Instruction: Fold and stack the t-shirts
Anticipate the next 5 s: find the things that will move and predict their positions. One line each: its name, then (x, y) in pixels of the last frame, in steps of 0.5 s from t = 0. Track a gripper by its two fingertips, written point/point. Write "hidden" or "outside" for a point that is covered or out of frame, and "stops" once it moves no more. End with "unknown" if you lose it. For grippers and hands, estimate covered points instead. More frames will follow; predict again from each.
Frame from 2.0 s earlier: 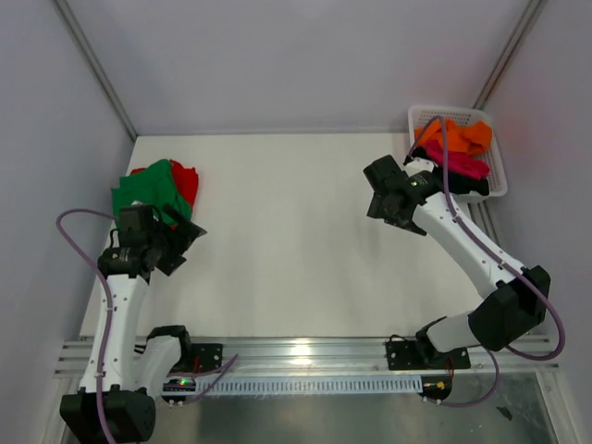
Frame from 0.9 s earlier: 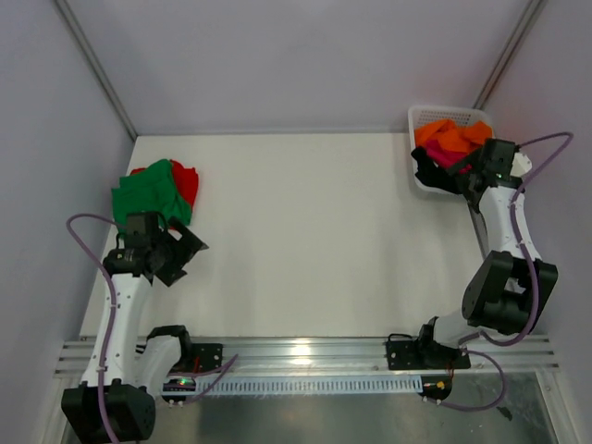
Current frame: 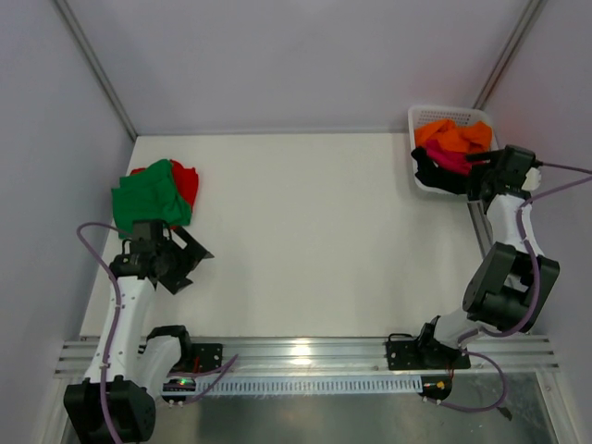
black t-shirt: (448, 177) (448, 177) (445, 175) (436, 173) (427, 171) (412, 169) (366, 191) (338, 226) (333, 228) (329, 236) (336, 241)
robot's left gripper: (192, 280)/(211, 256) (188, 279)/(208, 255) (182, 282)/(202, 257) (190, 285)/(209, 260) (193, 281)/(213, 257) (200, 272)/(219, 249) (205, 266)/(222, 245) (206, 270)/(223, 248) stops
robot's right gripper: (466, 158)/(467, 183) (461, 169)/(461, 192) (457, 183)/(457, 184) (453, 157)/(453, 157) (466, 78)/(466, 78) (429, 69)/(429, 69) (365, 106)/(365, 106) (350, 131)/(350, 131) (339, 126)/(339, 126) (354, 168)/(354, 168) (376, 184)/(376, 184)

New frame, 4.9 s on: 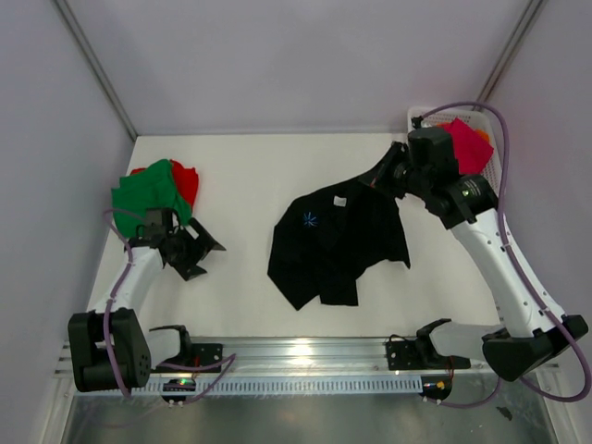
robot's right gripper: (363, 179)/(363, 179) (413, 209)/(413, 209) (400, 216)/(410, 224) (402, 215)/(417, 224) (357, 259)/(371, 266) (360, 272)/(372, 281) (374, 263)/(384, 273) (368, 256)/(377, 267) (364, 240)/(370, 251) (379, 245)/(382, 258) (380, 262)/(384, 275)

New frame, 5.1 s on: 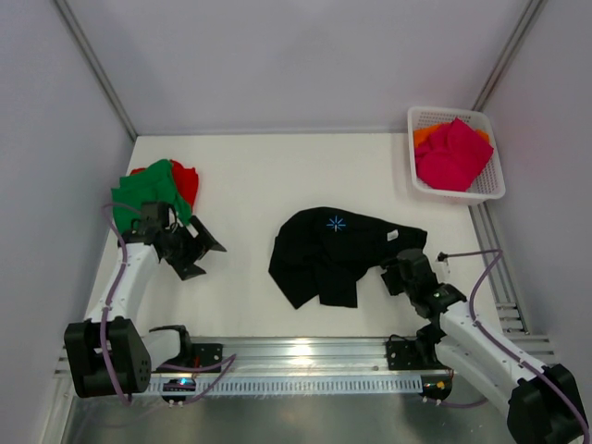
black t-shirt: (339, 251) (339, 251) (339, 251) (335, 251) (330, 251) (329, 251) (329, 251) (329, 251) (327, 248) (321, 239) (303, 210)
robot's left gripper: (205, 271)/(224, 250) (205, 270)/(224, 250) (204, 267)/(223, 246) (214, 268)/(230, 246) (238, 268)/(256, 248) (272, 254)/(292, 238) (289, 259)/(312, 246) (293, 274)/(311, 266) (301, 266)/(301, 266) (286, 222)/(286, 222) (232, 162)/(232, 162)
robot's right gripper: (379, 261)/(383, 274) (373, 250)/(377, 264) (370, 250)/(372, 253) (366, 245)/(366, 245) (362, 238)/(362, 238) (362, 238)/(362, 238) (362, 241)/(362, 241) (361, 244)/(361, 244) (362, 245)/(362, 245) (364, 226)/(364, 226) (390, 177)/(390, 177)

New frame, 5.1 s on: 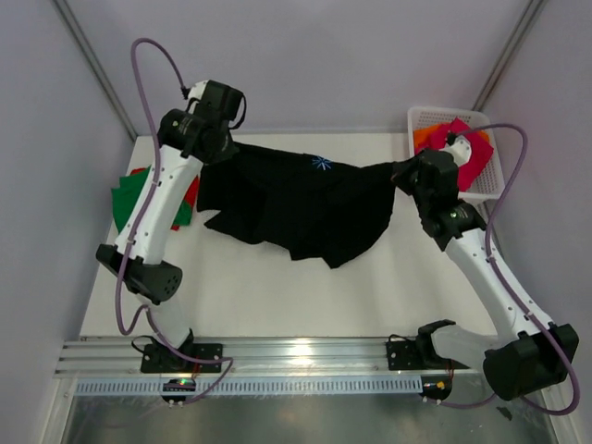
black t-shirt: (298, 201) (308, 177) (296, 162) (288, 151) (298, 163) (302, 169) (299, 163) (320, 196) (314, 227) (309, 237) (307, 237)
robot's left gripper: (219, 154)/(219, 154) (194, 139)/(194, 139) (160, 111)/(160, 111) (163, 115)/(163, 115) (171, 123)/(171, 123) (167, 124)/(167, 124) (177, 131)/(177, 131) (182, 143)/(182, 143) (219, 164)/(219, 164) (220, 167)/(247, 165) (210, 164)/(242, 161)
robot's right gripper: (398, 165)/(398, 165) (433, 115)/(433, 115) (458, 56)/(458, 56) (466, 63)/(466, 63) (470, 66)/(470, 66) (432, 77)/(432, 77) (443, 87)/(443, 87) (473, 112)/(473, 112) (412, 140)/(412, 140) (389, 157)/(397, 164) (379, 163)/(391, 169)

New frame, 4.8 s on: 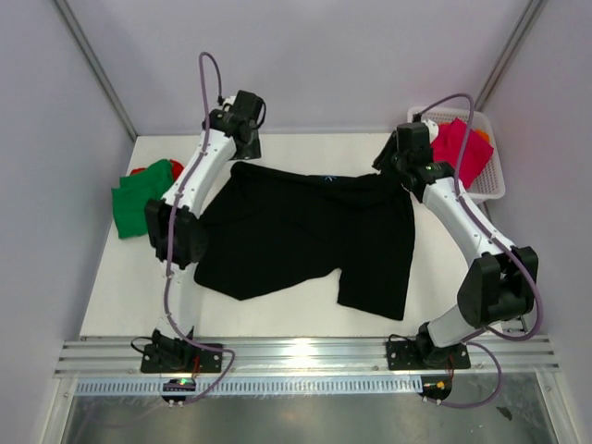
robot's left gripper: (214, 160)/(245, 157) (214, 195)/(247, 192) (228, 240)/(259, 240) (248, 257)/(277, 255) (255, 228)/(286, 222) (248, 220)/(280, 212) (242, 222)/(276, 214) (240, 227)/(273, 219) (236, 230)/(269, 222) (227, 228)/(261, 219) (225, 232)/(259, 222)
robot's right gripper: (377, 162)/(389, 168) (369, 184)/(380, 189) (366, 247)/(377, 252) (370, 276)/(382, 282) (371, 281)/(382, 286) (386, 299)/(397, 308) (378, 240)/(389, 249) (347, 241)/(354, 251) (331, 229)/(337, 238) (321, 230)/(328, 239) (323, 235)/(331, 243)

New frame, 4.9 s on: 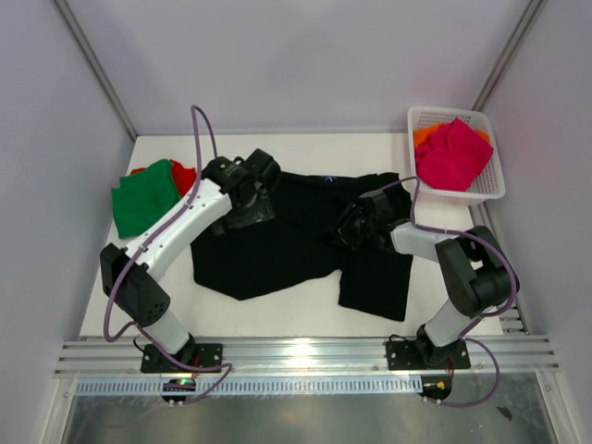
robot's left gripper: (226, 232)/(259, 222) (216, 268)/(248, 260) (220, 263)/(252, 255) stops
robot's right gripper: (322, 233)/(330, 242) (319, 237)/(327, 244) (310, 241)/(319, 247) (319, 249)/(329, 256) (316, 242)/(325, 250) (316, 242)/(325, 249) (319, 230)/(329, 237) (327, 233)/(327, 234) (329, 228)/(329, 228) (355, 160)/(355, 160) (357, 127)/(357, 127)

